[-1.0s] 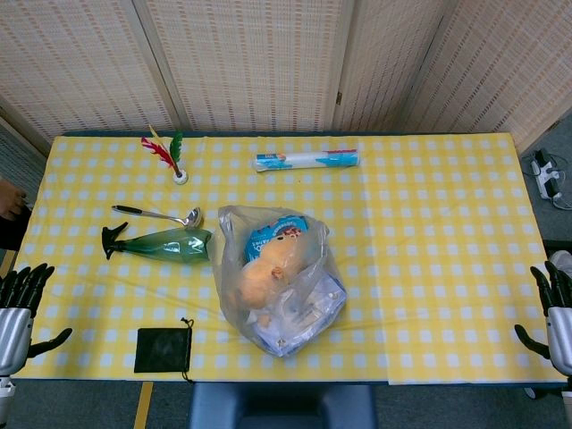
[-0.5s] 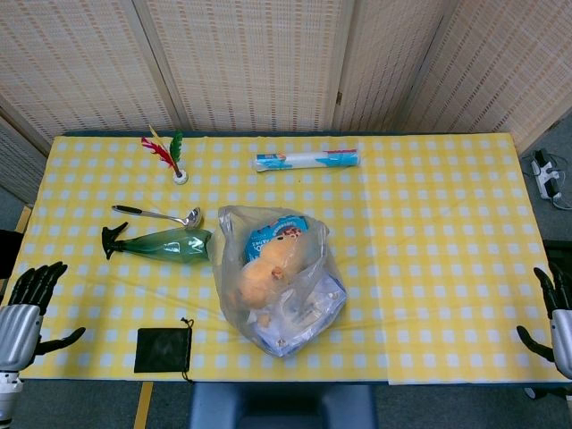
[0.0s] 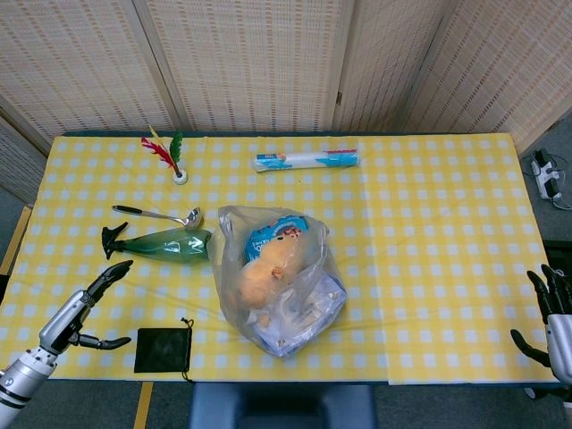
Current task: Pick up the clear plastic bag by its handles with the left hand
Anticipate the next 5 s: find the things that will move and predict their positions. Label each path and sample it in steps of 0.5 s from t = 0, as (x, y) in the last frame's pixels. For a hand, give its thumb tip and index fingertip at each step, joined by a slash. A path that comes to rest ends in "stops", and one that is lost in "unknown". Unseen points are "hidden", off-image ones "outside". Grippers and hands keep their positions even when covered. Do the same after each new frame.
left hand: (130, 340)/(132, 261) (171, 326)/(187, 255) (199, 314)/(219, 245) (209, 305)/(223, 238) (217, 299)/(232, 230) (225, 297)/(249, 227) (235, 306)/(265, 240) (253, 305)/(287, 246) (272, 300)/(310, 249) (281, 294)/(316, 253) (279, 289)/(312, 256)
right hand: (511, 331)/(528, 272) (513, 334)/(529, 274) (516, 336)/(535, 275) (517, 335)/(537, 275) (519, 335)/(539, 274) (517, 335)/(538, 275) (518, 336)/(538, 275) (519, 336)/(540, 276) (524, 338)/(546, 277) (532, 340)/(558, 282) (533, 340)/(558, 283)

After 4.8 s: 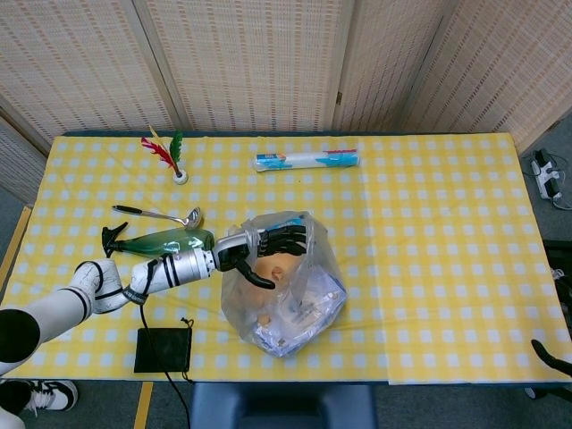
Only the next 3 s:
clear plastic bag with toy and packages: (282, 282) (283, 283) (284, 283) (285, 284) (286, 284) (274, 274) (246, 231)
left hand: (275, 286)/(306, 251) (284, 294)/(321, 265) (296, 303)/(329, 282) (301, 313)/(320, 312) (320, 293)/(294, 290) (302, 240)/(272, 247) (276, 186)/(241, 197)

